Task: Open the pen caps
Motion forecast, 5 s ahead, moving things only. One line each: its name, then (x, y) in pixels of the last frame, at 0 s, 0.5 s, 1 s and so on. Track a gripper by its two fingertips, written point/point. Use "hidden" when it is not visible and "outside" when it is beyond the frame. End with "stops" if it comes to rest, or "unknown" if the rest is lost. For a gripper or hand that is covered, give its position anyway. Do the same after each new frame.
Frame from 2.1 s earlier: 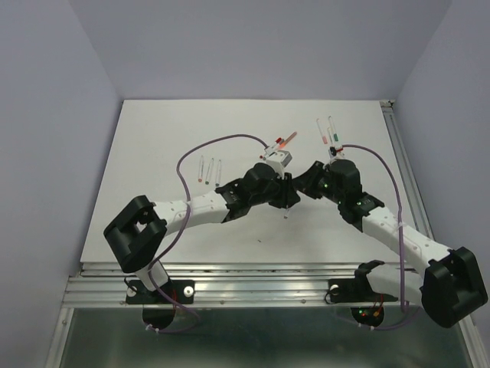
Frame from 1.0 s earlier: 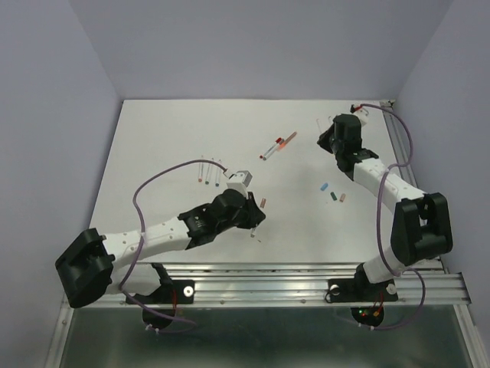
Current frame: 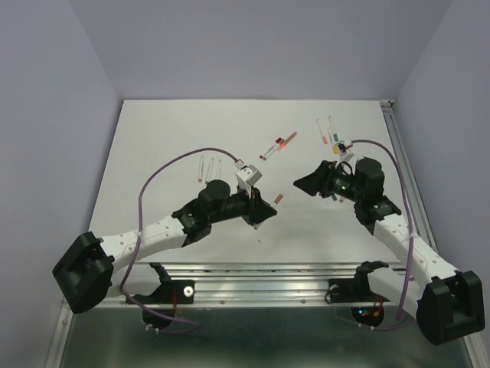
white pen with brown end: (267, 212) (279, 202) (282, 201) (272, 213) (259, 229) (237, 183) (230, 181) (228, 179) (225, 176) (224, 175) (221, 179)
brown pen cap: (279, 199) hidden hidden hidden hidden hidden hidden (326, 202) stops
robot's left gripper: (275, 209)/(276, 210) (287, 197)/(289, 198) (289, 195)/(291, 196) (288, 195)/(290, 196) (264, 242)/(266, 243) (239, 180)/(241, 179) (228, 181)/(230, 181) (226, 178)/(228, 178) (224, 175)/(227, 175) (220, 173)/(226, 174) (220, 160)/(242, 161)
robot's right gripper: (293, 182)/(301, 182) (279, 184)/(288, 182) (277, 181)/(281, 180) (279, 174)/(280, 174) (320, 116)/(322, 117) (318, 175)/(320, 176) (323, 192)/(325, 192) (324, 195)/(333, 198) (316, 176)/(339, 185) stops

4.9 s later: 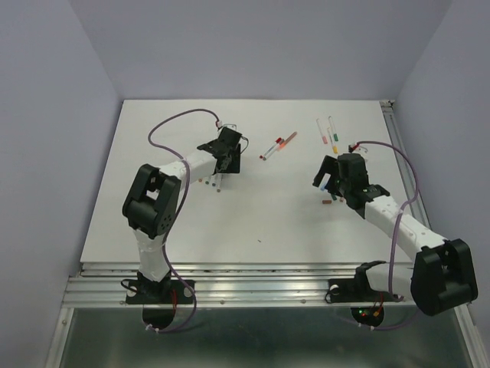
robot's left gripper: (218, 168)/(235, 169) (246, 133)/(268, 137) (274, 139)/(292, 148) (273, 146)/(290, 154) (270, 147)/(287, 156) (268, 149)/(285, 158) (266, 150)/(284, 159) (257, 144)/(274, 149) (258, 145)/(273, 150) (259, 145)/(270, 149) (265, 148)/(267, 149)

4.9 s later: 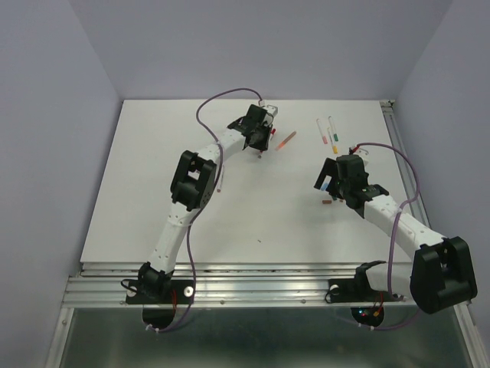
white pen with red end: (267, 142) (265, 153) (264, 164) (281, 185) (295, 195) (296, 194) (296, 195) (295, 196) (285, 194) (260, 190) (239, 186)
red pen cap: (273, 132) (271, 143) (271, 153) (289, 174) (302, 180) hidden hidden hidden hidden hidden hidden
robot's left gripper: (265, 148)/(267, 149) (262, 159)/(264, 160) (257, 170)/(260, 170) (277, 192)/(280, 193) (294, 199)/(297, 200) (296, 198)/(299, 198) (295, 201)/(298, 202) (301, 191)/(303, 192) (289, 203)/(290, 203) (267, 214)/(269, 214) (239, 184)/(241, 184)
robot's right gripper: (319, 181)/(342, 190) (318, 181)/(342, 190) (317, 181)/(340, 190) (296, 177)/(313, 183) (290, 170)/(303, 177) (295, 173)/(299, 175) (295, 176)/(297, 177) (292, 176)/(294, 177) (292, 171)/(294, 172) (319, 147)/(321, 149) (322, 190)/(325, 192)

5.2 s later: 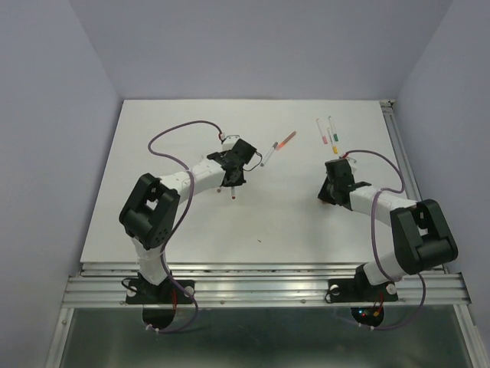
white pen with red end: (233, 185) (229, 191) (223, 192) stops
white pen with grey cap: (269, 154) (269, 154) (269, 154) (269, 154) (268, 154) (267, 151) (253, 156) (279, 163) (411, 209) hidden hidden
robot's left gripper: (232, 182)/(234, 182) (225, 184)/(233, 184) (234, 166)/(257, 169) (263, 146)/(283, 156) (258, 149)/(273, 157) (266, 153)/(266, 153) (255, 157)/(255, 157) (253, 163)/(253, 163) (263, 182)/(263, 182) (263, 183)/(263, 183) (253, 177)/(272, 181)
robot's right gripper: (321, 195)/(324, 196) (316, 187)/(331, 194) (317, 174)/(339, 184) (317, 177)/(339, 187) (317, 177)/(339, 186) (318, 177)/(340, 188) (318, 175)/(339, 183) (288, 179)/(305, 180) (267, 171)/(283, 171) (281, 167)/(302, 172) (288, 172)/(310, 179)

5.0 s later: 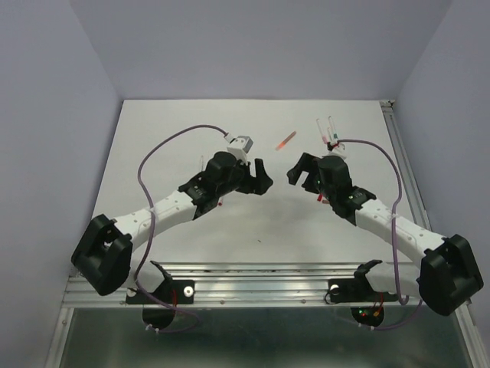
orange highlighter pen: (286, 140) (286, 140) (286, 140) hidden (283, 138) (275, 143) (258, 154) (258, 158) (254, 159) (255, 159) (263, 160)
translucent orange cap: (279, 147) (279, 147) (279, 147) hidden hidden hidden (256, 169) (263, 173) hidden hidden hidden
robot's left gripper: (253, 176)/(272, 181) (271, 121)/(290, 131) (278, 123)/(294, 134) (277, 138)/(292, 145) (279, 141)/(280, 142) (271, 147)/(273, 147) (256, 162)/(258, 162) (255, 163)/(257, 161) (255, 166)/(257, 165) (256, 167)/(258, 165) (259, 166)/(261, 164)
robot's right gripper: (288, 172)/(310, 179) (310, 174)/(334, 184) (315, 172)/(340, 182) (316, 172)/(340, 182) (316, 171)/(341, 181) (312, 173)/(336, 182) (278, 181)/(296, 183) (259, 189)/(272, 188) (254, 180)/(264, 179) (253, 179)/(258, 179) (256, 179)/(257, 180)

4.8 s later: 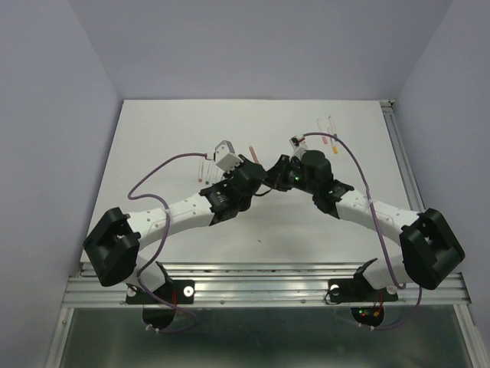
orange highlighter pen: (256, 159) (276, 163) hidden hidden hidden hidden hidden (231, 195) stops
translucent orange cap: hidden hidden (278, 220) (283, 205) hidden hidden hidden (310, 206) stops
robot's left gripper: (257, 167)/(259, 165) (273, 167)/(275, 165) (236, 145)/(238, 144) (240, 158)/(242, 158) (236, 184)/(238, 184) (231, 193)/(233, 193) (225, 195)/(232, 195) (225, 186)/(242, 186) (228, 172)/(252, 174) (228, 174)/(251, 176) (229, 177)/(252, 178)
robot's right gripper: (255, 179)/(255, 180) (270, 184)/(271, 185) (272, 226)/(273, 226) (283, 207)/(285, 207) (306, 207)/(308, 208) (307, 211)/(313, 212) (301, 198)/(321, 204) (301, 164)/(325, 171) (306, 127)/(329, 130) (309, 124)/(330, 127) (309, 134)/(327, 137)

